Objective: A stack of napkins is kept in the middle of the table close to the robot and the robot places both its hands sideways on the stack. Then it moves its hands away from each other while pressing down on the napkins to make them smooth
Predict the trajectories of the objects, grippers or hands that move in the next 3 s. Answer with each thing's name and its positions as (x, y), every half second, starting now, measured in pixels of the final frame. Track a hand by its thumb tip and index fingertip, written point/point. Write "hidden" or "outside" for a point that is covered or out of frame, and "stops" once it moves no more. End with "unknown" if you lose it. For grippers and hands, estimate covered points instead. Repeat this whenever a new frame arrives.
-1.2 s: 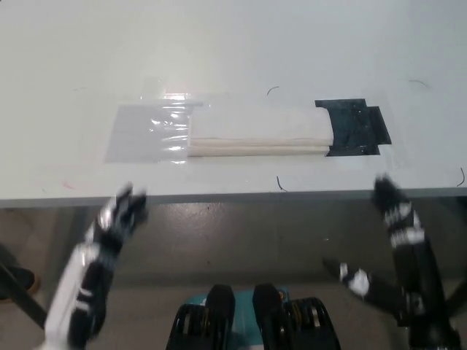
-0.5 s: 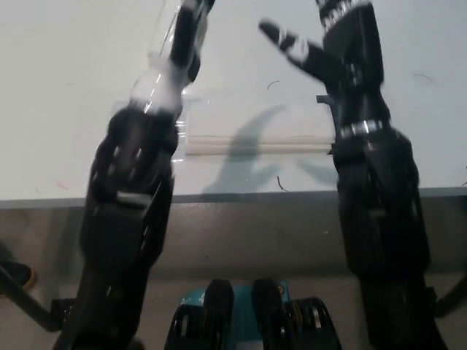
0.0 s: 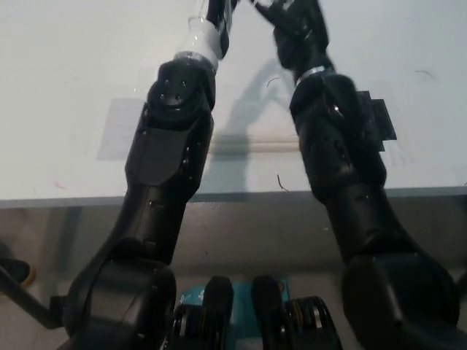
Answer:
stack of white napkins: (260, 129) (260, 129) (261, 132) (261, 137) stops
left robot hand: outside (230, 39)/(237, 8) (223, 93)/(230, 66) (203, 106)/(211, 79) (170, 110)/(178, 83) (148, 112)/(155, 85) (139, 120)/(147, 90)
right robot hand: outside (251, 80)/(271, 50) (236, 106)/(270, 85) (253, 109)/(287, 85) (293, 101)/(328, 79) (325, 106)/(360, 79) (353, 117)/(385, 72)

